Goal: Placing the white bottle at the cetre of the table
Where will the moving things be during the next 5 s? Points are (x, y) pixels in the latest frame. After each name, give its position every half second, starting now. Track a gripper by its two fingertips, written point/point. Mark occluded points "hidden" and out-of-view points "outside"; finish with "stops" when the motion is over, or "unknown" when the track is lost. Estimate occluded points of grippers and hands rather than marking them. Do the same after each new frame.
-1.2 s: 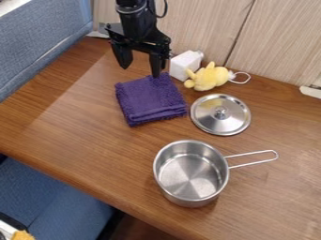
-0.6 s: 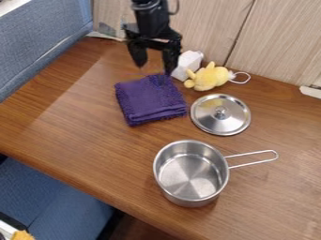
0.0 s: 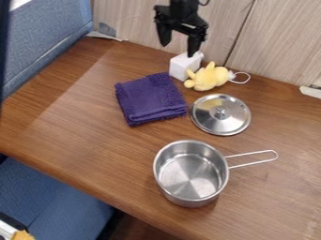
white bottle with silver cap: (186, 65) (186, 65) (186, 65) (187, 60) (190, 50) (173, 39) (144, 28) (128, 66) (126, 98) (125, 131) (126, 141)
black robot gripper: (164, 46)/(190, 57) (171, 51)/(196, 61) (170, 64)/(194, 72) (172, 64)/(195, 71) (176, 55)/(198, 62) (159, 46)/(184, 52) (128, 36)/(158, 42) (111, 69)/(141, 79) (111, 101)/(138, 111) (110, 132)/(134, 144) (111, 135)/(135, 149)

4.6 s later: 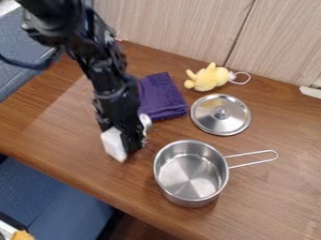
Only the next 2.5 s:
white bottle with silver cap: (124, 138) (126, 142) (128, 145) stops
black robot gripper: (110, 139)/(133, 151) (111, 134)/(136, 149) (112, 130)/(138, 147) (115, 122)/(141, 140) (119, 112)/(144, 130) (122, 104)/(147, 121)

